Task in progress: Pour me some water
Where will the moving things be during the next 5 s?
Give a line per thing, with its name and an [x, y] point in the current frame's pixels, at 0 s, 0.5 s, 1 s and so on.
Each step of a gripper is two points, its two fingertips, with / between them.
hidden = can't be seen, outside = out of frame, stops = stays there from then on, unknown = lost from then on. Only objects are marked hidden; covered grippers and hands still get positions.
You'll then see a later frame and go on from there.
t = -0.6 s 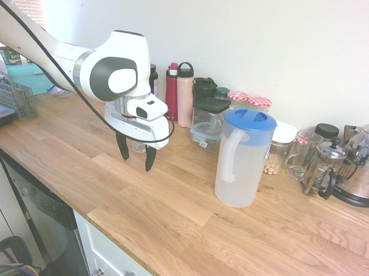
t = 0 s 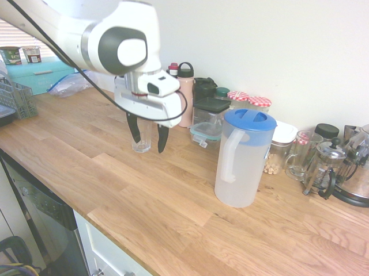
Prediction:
translucent pitcher with blue lid: [243, 158] [243, 158] [243, 158] [243, 158] [243, 158] [243, 157] [240, 157] [238, 148] [223, 120] [179, 105] [157, 113]
gripper: [160, 147]/[140, 138] [194, 108]/[166, 102] [230, 121]/[196, 111] [243, 149]/[210, 137] [248, 155]/[216, 144] [241, 153]/[222, 146] [234, 151]/[227, 148] [233, 143]/[229, 141] [217, 103]/[213, 102] [174, 82]/[170, 83] [150, 91]/[146, 92]

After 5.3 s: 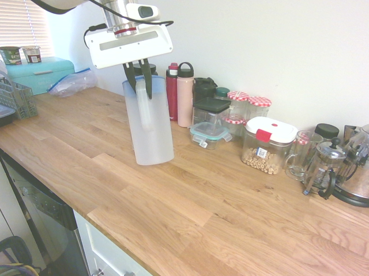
translucent pitcher with blue lid: [148, 120] [145, 121] [145, 127] [148, 127] [152, 128] [156, 126] [162, 120] [167, 113] [200, 132] [227, 142] [234, 141]
gripper: [149, 96]/[145, 97] [148, 90]/[145, 91] [147, 93]/[144, 94] [152, 92]/[149, 93] [156, 93]/[152, 94] [158, 93]/[155, 94] [161, 93]/[158, 95] [171, 83]/[168, 84] [216, 105]/[212, 106] [227, 126]/[222, 126] [239, 133]/[234, 132]

